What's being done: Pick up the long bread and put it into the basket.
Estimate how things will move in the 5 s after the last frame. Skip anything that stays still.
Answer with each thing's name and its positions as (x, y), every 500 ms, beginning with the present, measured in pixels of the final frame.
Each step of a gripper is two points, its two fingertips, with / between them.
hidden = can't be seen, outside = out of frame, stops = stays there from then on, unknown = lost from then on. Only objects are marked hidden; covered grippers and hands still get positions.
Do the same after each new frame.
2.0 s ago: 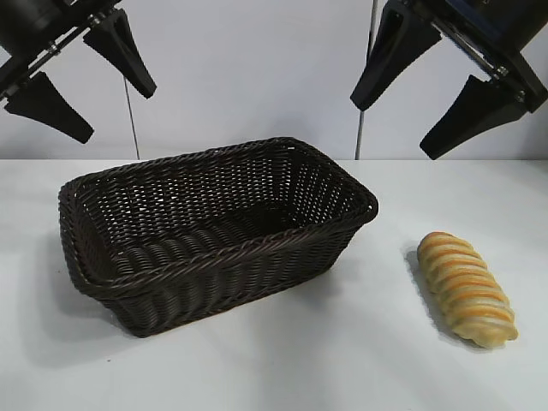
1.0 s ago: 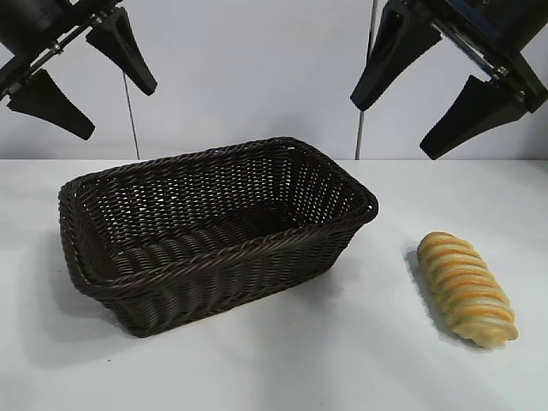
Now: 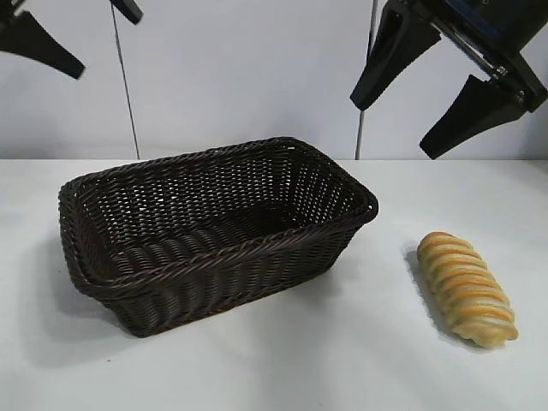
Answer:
dark wicker basket: (217, 235) (217, 235) (217, 235) (217, 235) (217, 235) (217, 235) (211, 247) (187, 202) (184, 213) (189, 233) (190, 237)
left gripper: (81, 74)/(139, 19) (3, 60)/(22, 19) (0, 176)/(58, 154) (5, 205)/(82, 182) (37, 253)/(116, 229) (77, 257)/(100, 251) (75, 238)/(93, 233) (58, 191)/(75, 185) (64, 202)/(81, 196) (74, 224)/(91, 217) (57, 216)/(118, 195)

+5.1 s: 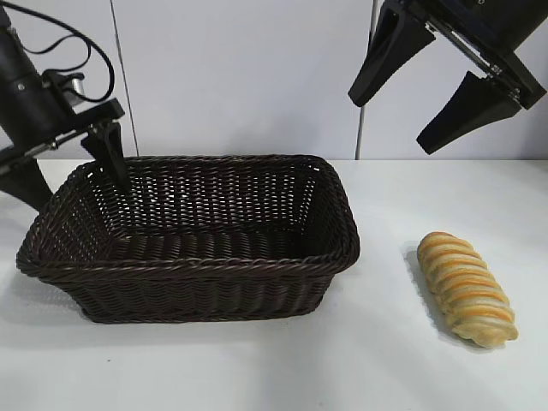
left gripper: (51, 212)/(125, 187) (0, 56)/(67, 34) outside outside outside outside outside outside outside outside outside
right gripper: (355, 102)/(423, 149) (354, 101)/(422, 148) (354, 102)/(423, 148) (361, 109)/(431, 152) (362, 109)/(431, 151) (361, 107)/(430, 149) (361, 107)/(430, 149) (361, 108)/(430, 149) (361, 108)/(430, 149) (368, 67)/(438, 107) (398, 49)/(471, 80)

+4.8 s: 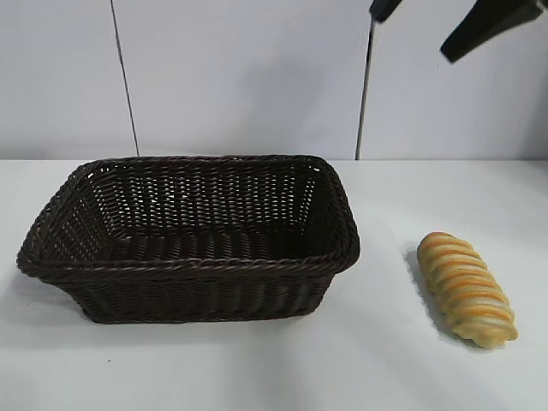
long striped bread: (467, 289) (467, 289) (467, 289) (467, 289) (466, 289) (467, 289) (485, 147) (483, 55) (328, 49) (252, 95) (227, 165)
right gripper: (376, 18)/(447, 57) (423, 83)/(497, 104) (469, 148)/(546, 151) (453, 230)/(532, 234) (439, 281)/(513, 286) (453, 279)/(477, 281) (469, 140)/(488, 141) (466, 45)/(485, 47) (312, 35)/(331, 37) (239, 84)/(258, 86) (216, 157)/(235, 159)

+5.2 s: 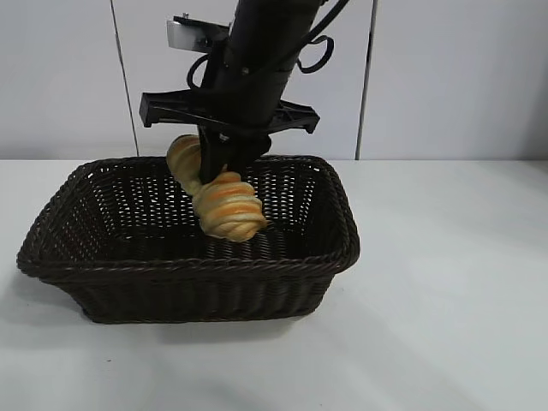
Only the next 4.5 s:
long striped bread: (216, 189) (207, 206) (199, 223) (192, 237) stops

